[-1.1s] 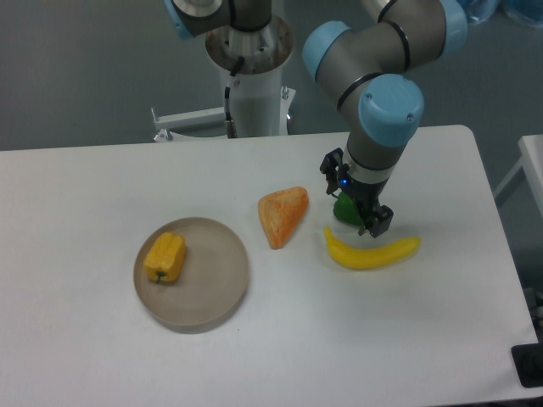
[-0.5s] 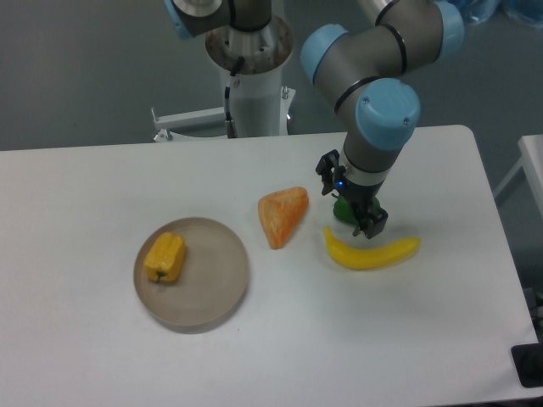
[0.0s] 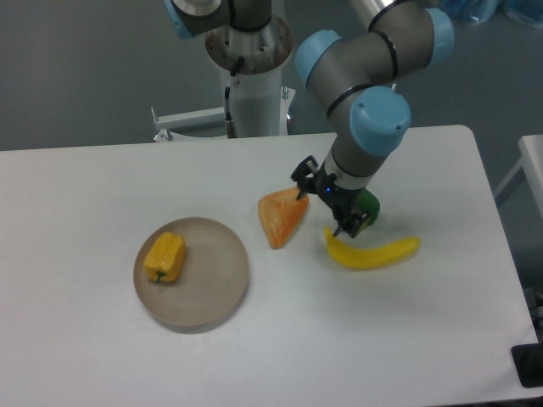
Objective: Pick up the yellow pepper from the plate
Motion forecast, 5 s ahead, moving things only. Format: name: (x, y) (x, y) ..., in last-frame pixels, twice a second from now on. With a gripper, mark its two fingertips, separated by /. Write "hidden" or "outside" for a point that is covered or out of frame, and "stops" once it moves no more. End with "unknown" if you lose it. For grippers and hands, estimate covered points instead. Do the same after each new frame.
yellow bell pepper: (165, 258) (165, 258) (165, 258) (165, 258) (165, 258) (165, 258) (191, 254) (226, 249) (269, 236) (319, 217) (337, 215)
gripper: (337, 231)/(304, 197) (271, 220)/(231, 196) (224, 221)/(181, 204) (204, 236)/(161, 222) (189, 248)/(145, 235) (183, 261)/(140, 249) (170, 262)/(164, 260) (208, 273)/(200, 271) (280, 233)/(274, 230) (330, 220)/(326, 216) (347, 220)/(344, 216)

